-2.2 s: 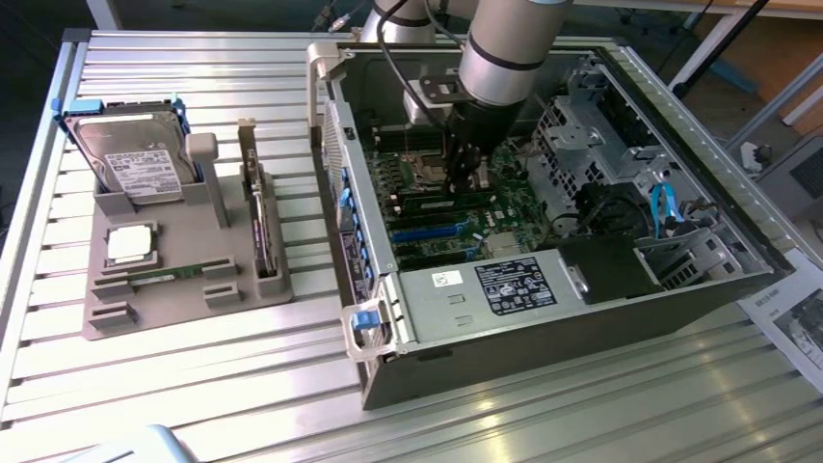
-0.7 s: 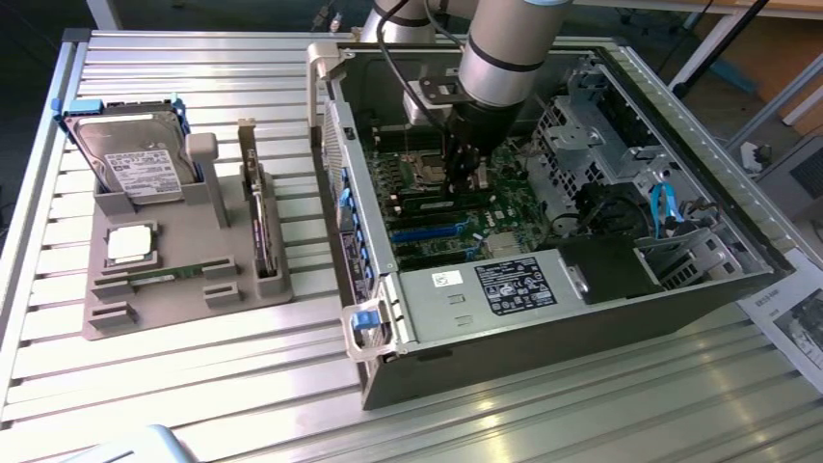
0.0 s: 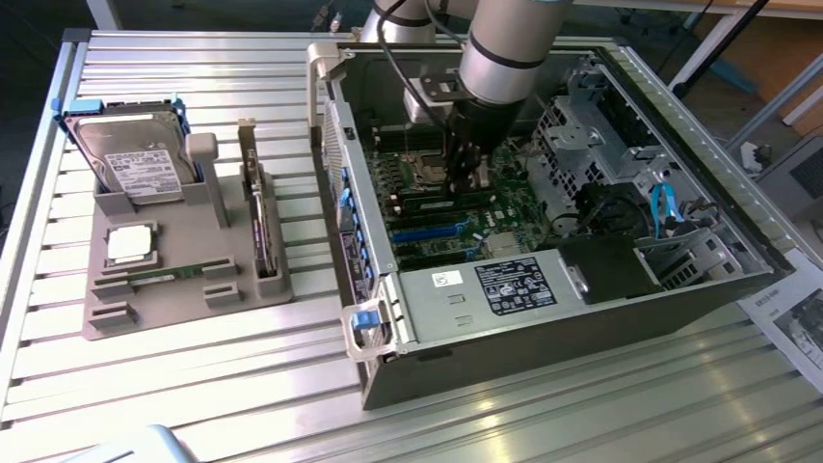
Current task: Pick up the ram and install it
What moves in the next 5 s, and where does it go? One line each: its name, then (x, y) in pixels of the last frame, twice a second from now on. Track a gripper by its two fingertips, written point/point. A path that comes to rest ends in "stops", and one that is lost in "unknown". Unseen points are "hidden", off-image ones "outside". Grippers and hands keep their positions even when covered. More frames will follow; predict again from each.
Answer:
black robot gripper: (450, 195)/(449, 190) (452, 191)/(450, 186) (453, 187)/(452, 182) (455, 184)/(453, 179) (452, 185)/(451, 180) (443, 186)/(442, 181) (433, 187)/(432, 182) (428, 188)/(426, 183) (422, 190)/(420, 185) stops

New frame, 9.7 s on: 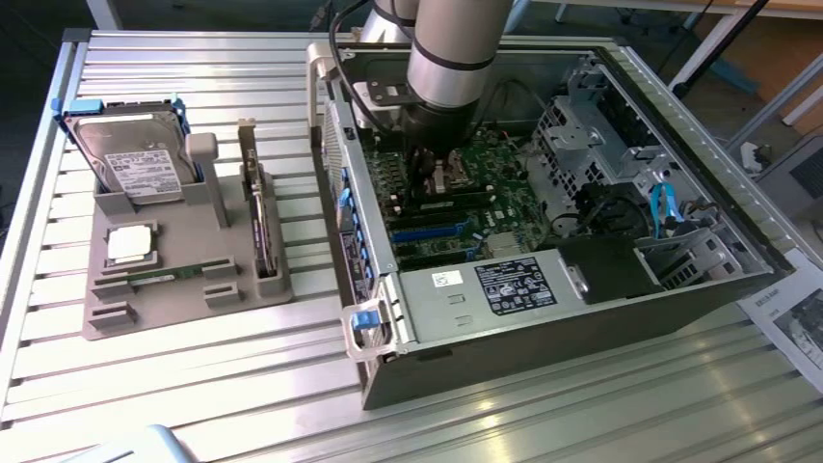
black robot gripper: (414, 202)/(413, 197) (414, 202)/(413, 197) (414, 203)/(413, 197) (414, 203)/(413, 198) (414, 203)/(413, 198) (415, 200)/(414, 195) (416, 196)/(415, 191) (418, 193)/(417, 188) (420, 187)/(418, 182) (422, 181)/(421, 176) (424, 175)/(423, 170)

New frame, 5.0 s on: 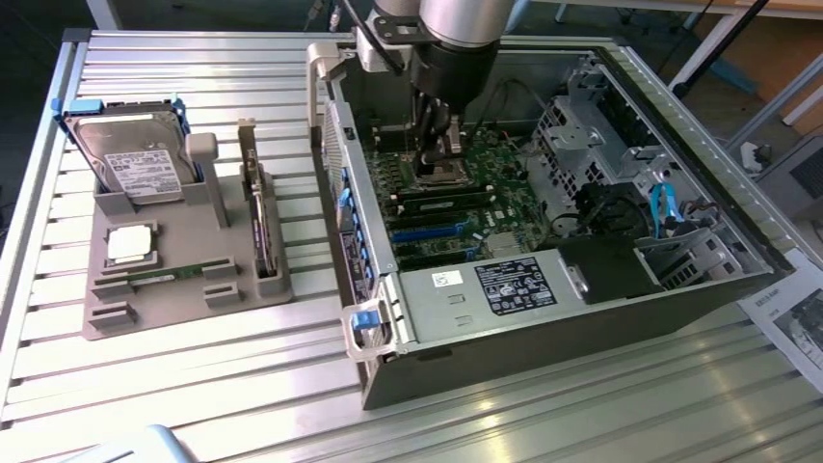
black robot gripper: (424, 175)/(423, 170) (430, 174)/(429, 169) (435, 174)/(434, 169) (442, 173)/(441, 168) (452, 172)/(450, 167) (459, 171)/(458, 166) (460, 171)/(459, 166) (462, 170)/(460, 165) (464, 165)/(463, 159) (467, 158)/(465, 153) (469, 152)/(468, 147)

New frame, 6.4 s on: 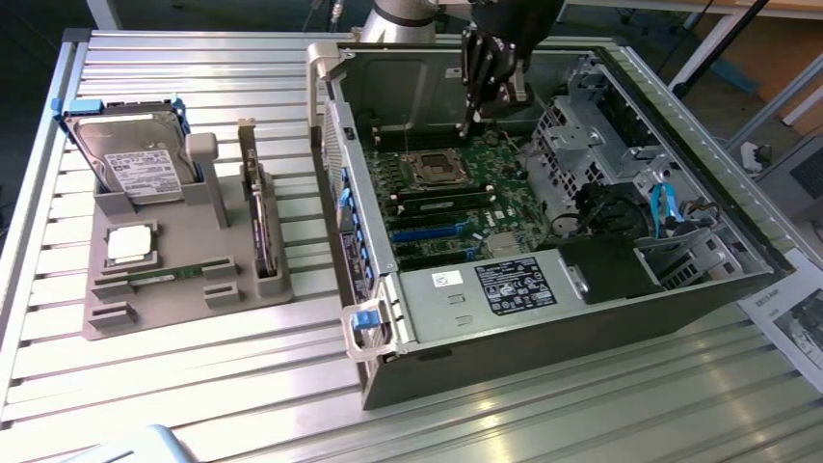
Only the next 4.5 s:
black robot gripper: (475, 135)/(473, 130) (476, 133)/(475, 128) (477, 131)/(476, 126) (486, 130)/(484, 125) stops

